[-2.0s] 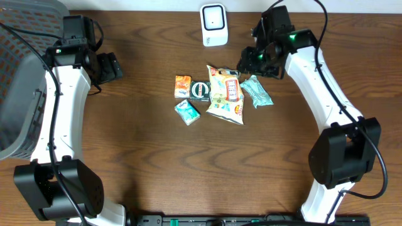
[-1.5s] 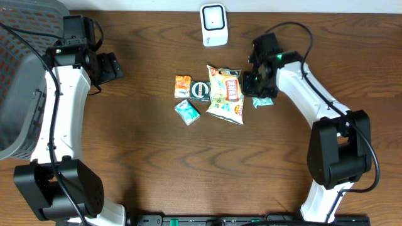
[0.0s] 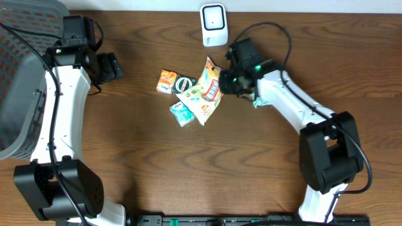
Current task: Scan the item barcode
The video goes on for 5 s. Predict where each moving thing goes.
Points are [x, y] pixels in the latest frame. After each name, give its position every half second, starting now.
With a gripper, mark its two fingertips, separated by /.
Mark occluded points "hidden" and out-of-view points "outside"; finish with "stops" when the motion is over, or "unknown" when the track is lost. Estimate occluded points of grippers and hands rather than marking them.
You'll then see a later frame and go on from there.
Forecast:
robot's right gripper: [220, 85]/[224, 86] [237, 81]/[250, 83] [242, 87]/[263, 84] [245, 95]/[263, 92] [254, 94]/[264, 91] [239, 97]/[249, 92] [245, 76]/[250, 75] [264, 76]/[264, 76] [255, 97]/[255, 97] [253, 91]/[254, 91] [253, 77]/[255, 77]

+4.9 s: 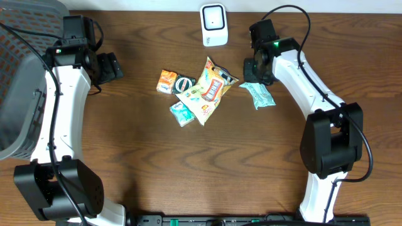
light teal wipes packet: [258, 94] [258, 96] [259, 98] [259, 99] [257, 96] [257, 93] [256, 93] [256, 93] [256, 93] [255, 93] [252, 88]
robot's right gripper: [252, 77]/[255, 77] [255, 95]/[255, 95] [260, 92]/[261, 92] [250, 107]/[250, 107] [266, 108]/[267, 108] [267, 88]/[271, 88] [262, 79]/[273, 81] [255, 79]/[272, 83] [259, 85]/[271, 91] [251, 89]/[258, 91] [249, 90]/[249, 90]

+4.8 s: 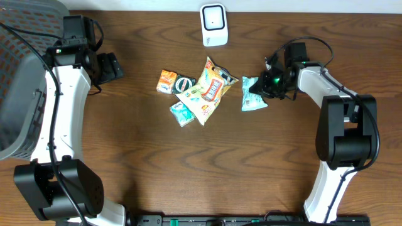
light teal wipes packet: [253, 94] [249, 80] [239, 67] [229, 54] [222, 47] [222, 48] [223, 49] [238, 57] [250, 63] hidden hidden
robot's right gripper: [251, 91]/[251, 91] [246, 72]/[246, 72] [226, 45]/[226, 45] [220, 41]/[220, 41] [220, 44]/[220, 44] [220, 44]/[220, 44] [221, 45]/[221, 45] [228, 49]/[228, 49] [261, 61]/[261, 61] [275, 83]/[276, 82] [239, 93]/[254, 89]

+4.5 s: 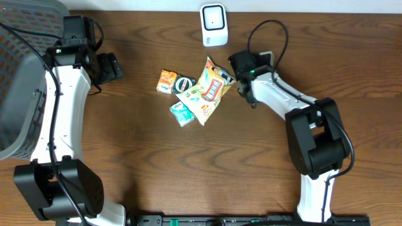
light teal wipes packet: hidden hidden [254, 94] [254, 94] [253, 89] [243, 40] [226, 7] [218, 7] [211, 6] [243, 12] [322, 41]
robot's right gripper: [274, 83]/[276, 83] [238, 92]/[252, 89] [254, 72]/[268, 72] [248, 93]/[262, 93] [254, 93]/[254, 93] [246, 38]/[247, 38] outside [210, 11]/[211, 11] [213, 13]/[213, 13] [241, 8]/[241, 8] [338, 33]/[339, 33]

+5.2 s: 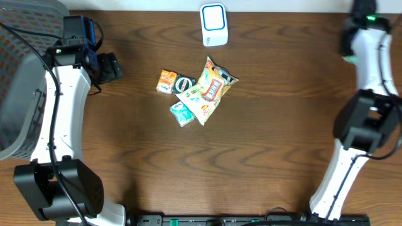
light teal wipes packet: [353, 54] [373, 65] [393, 77] [401, 82] stops
yellow snack bag: [207, 91] [207, 91] [207, 91] [207, 91] [207, 91] [207, 91] [209, 93] [223, 95] [224, 95] [222, 99] [221, 100]
robot's right gripper: [361, 52]/[370, 52] [349, 56]/[369, 63] [298, 46]/[314, 51] [238, 58]/[248, 58] [217, 66]/[225, 66] [208, 77]/[212, 77] [209, 99]/[212, 99] [240, 92]/[247, 92] [229, 84]/[231, 84] [225, 104]/[233, 102] [215, 119]/[242, 112]

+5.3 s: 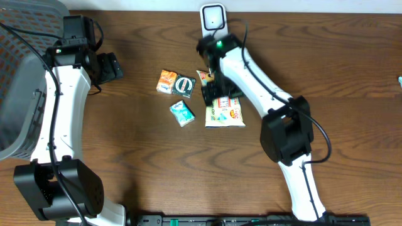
yellow snack bag: [222, 98] [222, 98] [222, 100] [224, 101] [224, 101] [224, 102] [224, 103] [224, 104] [227, 102] [229, 96] [231, 90]
robot's right gripper: [213, 106]/[242, 99] [217, 81]/[222, 80] [206, 95]/[229, 90] [212, 92]/[237, 88] [225, 106]/[233, 104] [211, 118]/[239, 112] [210, 108]/[238, 100] [199, 105]/[225, 95] [214, 106]/[233, 99] [229, 100]/[229, 100] [228, 76]/[228, 76]

